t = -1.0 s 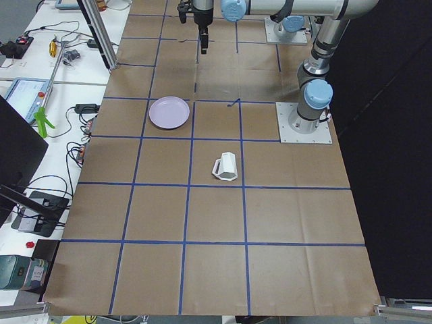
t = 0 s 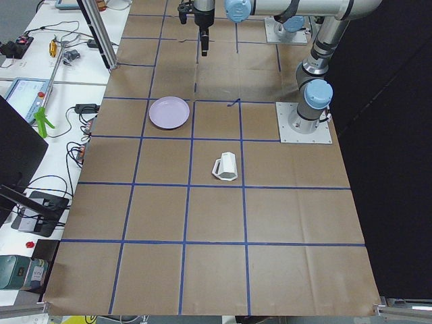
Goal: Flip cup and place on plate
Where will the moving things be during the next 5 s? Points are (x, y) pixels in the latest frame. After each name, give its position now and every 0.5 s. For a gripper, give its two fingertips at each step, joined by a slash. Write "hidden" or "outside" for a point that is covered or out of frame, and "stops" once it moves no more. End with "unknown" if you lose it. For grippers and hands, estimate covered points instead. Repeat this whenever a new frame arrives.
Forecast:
white faceted mug: (226, 167) (226, 167) (226, 167) (226, 167) (226, 167) (226, 167) (226, 167) (226, 167) (226, 166) (225, 160) (224, 152)
black two-finger gripper: (205, 53)/(205, 56) (213, 94)/(213, 98) (222, 134)/(221, 140) (224, 145)/(224, 152) (227, 153)/(226, 162) (229, 157)/(228, 167) (231, 158)/(229, 168) (231, 160)/(230, 168) (230, 162)/(230, 166) (230, 156)/(229, 160) (229, 148)/(229, 151)

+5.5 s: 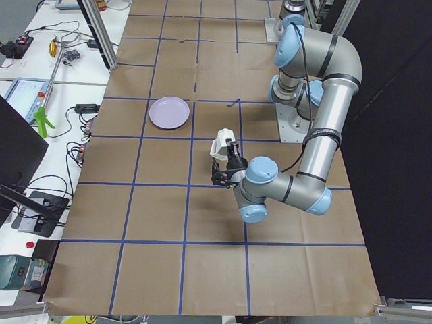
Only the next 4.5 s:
white faceted mug: (223, 144) (204, 122) (185, 100) (166, 78) (160, 80) (158, 92) (161, 101) (163, 109) stops
black two-finger gripper: (228, 140)/(228, 143) (209, 116)/(209, 119) (189, 92)/(189, 95) (170, 68)/(169, 70) (165, 70)/(165, 73) (164, 82)/(164, 85) (166, 92)/(165, 95) (166, 100)/(166, 103) (171, 87)/(170, 92) (186, 67)/(186, 72)

